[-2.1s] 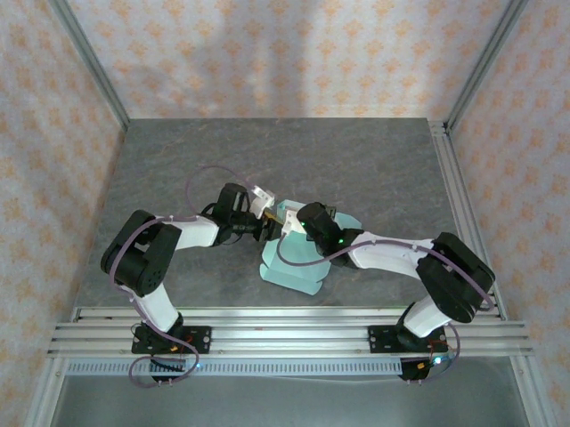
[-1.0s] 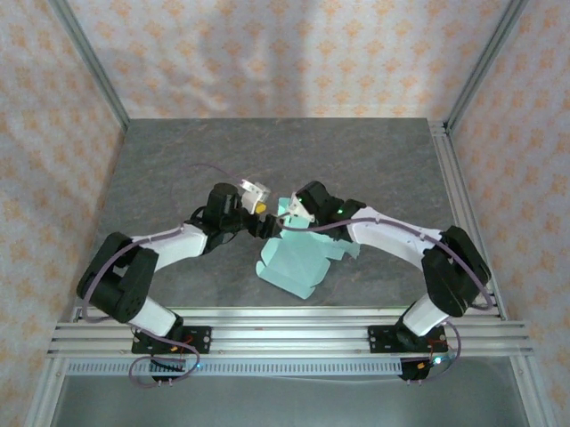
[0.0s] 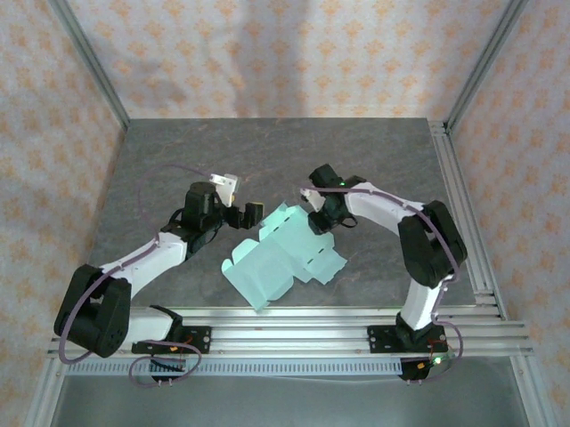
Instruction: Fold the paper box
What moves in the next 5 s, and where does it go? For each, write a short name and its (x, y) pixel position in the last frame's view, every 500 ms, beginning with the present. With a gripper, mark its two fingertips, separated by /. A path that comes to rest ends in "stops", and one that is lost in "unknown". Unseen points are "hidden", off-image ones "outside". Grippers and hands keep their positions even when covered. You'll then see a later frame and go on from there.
mint green paper box: (282, 254) (282, 254) (282, 252) (283, 247) (290, 239) (299, 229) (308, 219) (310, 220) (311, 224) stops
robot's left gripper: (235, 197)/(261, 205) (237, 200)/(262, 209) (237, 201)/(263, 209) (238, 201)/(263, 209) (232, 202)/(258, 207) (229, 198)/(255, 201) (237, 200)/(259, 202) (257, 192)/(273, 195) (269, 197)/(282, 201) (270, 203)/(282, 207) (274, 203)/(286, 208)
robot's right gripper: (316, 229)/(323, 224) (319, 227)/(326, 223) (318, 234)/(325, 230) (322, 229)/(322, 229) (329, 218)/(329, 218) (328, 204)/(328, 203) (321, 190)/(321, 190) (322, 193)/(322, 193) (325, 196)/(325, 196) stops

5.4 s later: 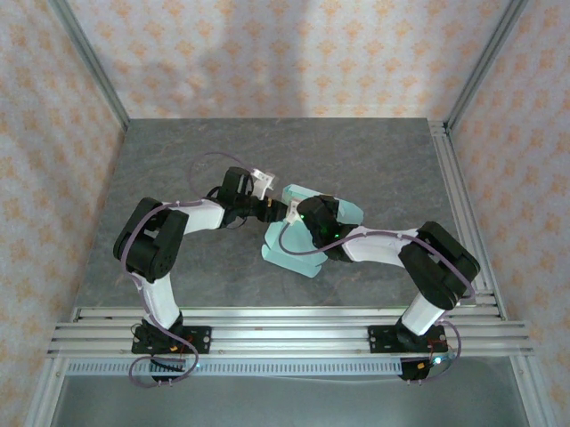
mint green paper box: (309, 228) (308, 220) (308, 219) (309, 217) (310, 215) (308, 216) (308, 216) (305, 216) (297, 217) (295, 223) (295, 232)
robot's left gripper: (277, 204)/(289, 210) (276, 205)/(289, 211) (262, 200)/(277, 205) (255, 182)/(269, 185) (271, 191)/(283, 195) (276, 194)/(288, 199) (281, 196)/(290, 199) (284, 195)/(287, 196) (282, 195)/(283, 196) (275, 199)/(277, 200) (276, 209)/(278, 210)
robot's right gripper: (325, 198)/(325, 198) (324, 190)/(324, 190) (324, 190)/(324, 190) (323, 189)/(323, 189) (324, 189)/(324, 189) (323, 190)/(323, 190) (322, 192)/(322, 192) (321, 193)/(321, 192) (307, 211)/(320, 187) (306, 179)/(330, 172) (292, 189)/(310, 194)

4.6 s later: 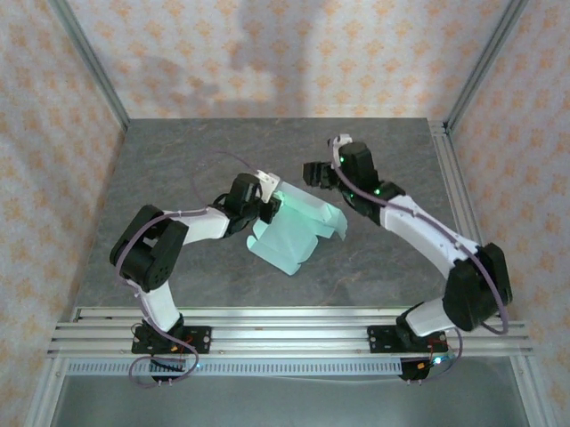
mint green paper box: (295, 225) (295, 233) (295, 234) (294, 233) (292, 231) (286, 230) (288, 230) (291, 230) (288, 229) (290, 219) (287, 195)
robot's left gripper: (277, 200)/(279, 201) (276, 210)/(279, 211) (275, 209)/(279, 211) (276, 207)/(278, 208) (278, 206)/(279, 207) (277, 205)/(278, 205) (277, 205)/(279, 205) (279, 206)/(280, 206) (279, 204)/(281, 205) (271, 197)/(272, 197) (264, 179)/(264, 179)
robot's right gripper: (307, 168)/(331, 165) (292, 192)/(309, 197) (289, 197)/(303, 203) (289, 197)/(302, 203) (292, 197)/(303, 203) (286, 198)/(296, 206) (289, 193)/(299, 201) (290, 191)/(301, 199) (286, 188)/(300, 196) (338, 160)/(355, 171) (356, 184)/(371, 194)

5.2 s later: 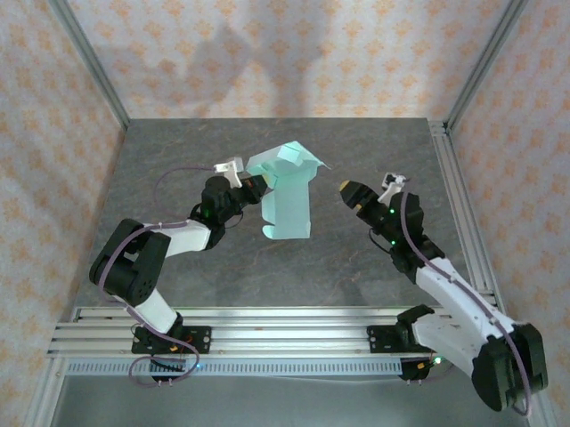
mint green paper box: (286, 186) (286, 184) (285, 182) (285, 181) (285, 184) (285, 185) (282, 186) (279, 189) (280, 193) stops
robot's left gripper: (265, 177)/(266, 177) (267, 174)/(267, 173) (267, 174)/(267, 174) (265, 174)/(266, 174) (265, 175)/(266, 175) (265, 176)/(265, 175) (259, 179)/(259, 179) (256, 184)/(257, 184) (263, 181)/(263, 181) stops
robot's right gripper: (344, 184)/(355, 193) (311, 174)/(317, 180) (309, 171)/(314, 177) (310, 167)/(315, 173) (307, 172)/(309, 176) (307, 174)/(308, 175) (315, 169)/(324, 176) (332, 153)/(345, 156) (324, 160)/(334, 160) (302, 174)/(310, 171) (294, 179)/(303, 174)

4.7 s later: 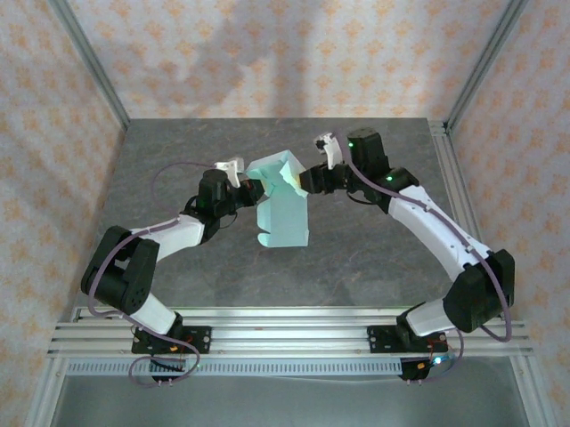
robot's right gripper: (298, 179)/(306, 175) (293, 179)/(301, 173) (298, 172)/(306, 167) (297, 173)/(305, 169) (300, 170)/(305, 167) (300, 169)/(303, 167) (300, 166)/(301, 165) (298, 168)/(303, 165) (301, 165)/(301, 165) (301, 166)/(301, 166) (293, 174)/(308, 165)

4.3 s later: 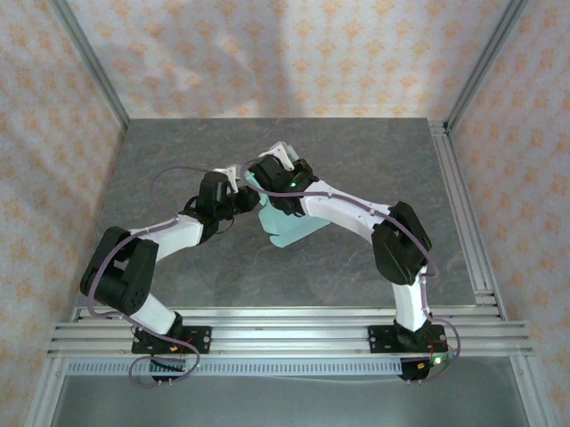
mint green paper box: (288, 193) (284, 194) (279, 194) (275, 195) (267, 204) (265, 212) (265, 217) (265, 217) (265, 217) (268, 217) (276, 217)
robot's left gripper: (259, 193)/(260, 192) (259, 193)/(259, 193) (259, 189)/(259, 189) (248, 186)/(249, 186) (230, 210)/(230, 209) (238, 231)/(239, 231) (245, 249)/(253, 234) (219, 227)/(241, 203) (205, 219)/(225, 206) (220, 232)/(229, 224) (232, 243)/(241, 235)
robot's right gripper: (300, 167)/(303, 165) (299, 167)/(304, 164) (291, 176)/(317, 164) (312, 169)/(339, 165) (316, 175)/(342, 171) (318, 181)/(345, 178) (321, 182)/(347, 180) (319, 185)/(345, 182) (315, 213)/(337, 211) (298, 242)/(317, 241) (291, 262)/(310, 258)

